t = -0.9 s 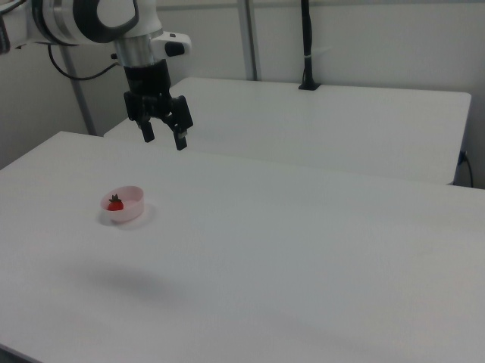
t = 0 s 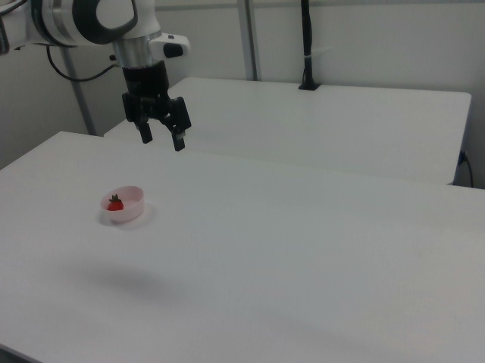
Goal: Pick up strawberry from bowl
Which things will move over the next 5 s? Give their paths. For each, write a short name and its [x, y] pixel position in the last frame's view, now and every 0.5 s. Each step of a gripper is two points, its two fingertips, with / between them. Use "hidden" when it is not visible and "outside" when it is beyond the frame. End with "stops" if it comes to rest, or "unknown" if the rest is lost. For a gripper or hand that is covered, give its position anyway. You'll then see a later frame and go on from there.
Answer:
red strawberry: [115, 206] [115, 206] [115, 206] [115, 206] [115, 206] [115, 206] [115, 206] [115, 206] [118, 206] [126, 196] [144, 189]
gripper: [181, 149]/[151, 142] [164, 152]/[134, 146] [147, 156]/[117, 149] [142, 175]/[114, 170] [130, 186]/[108, 182] [133, 201]/[112, 198] [133, 204]/[112, 201] [134, 208]/[113, 204] [132, 212]/[113, 209] [129, 198]/[117, 196] [157, 188]/[145, 186]

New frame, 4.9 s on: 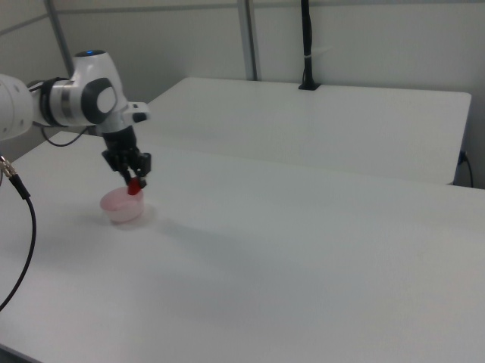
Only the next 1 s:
red strawberry: [134, 185] [188, 208] [214, 222]
gripper: [143, 187]/[131, 185] [212, 204]/[199, 202] [226, 223]/[212, 220]

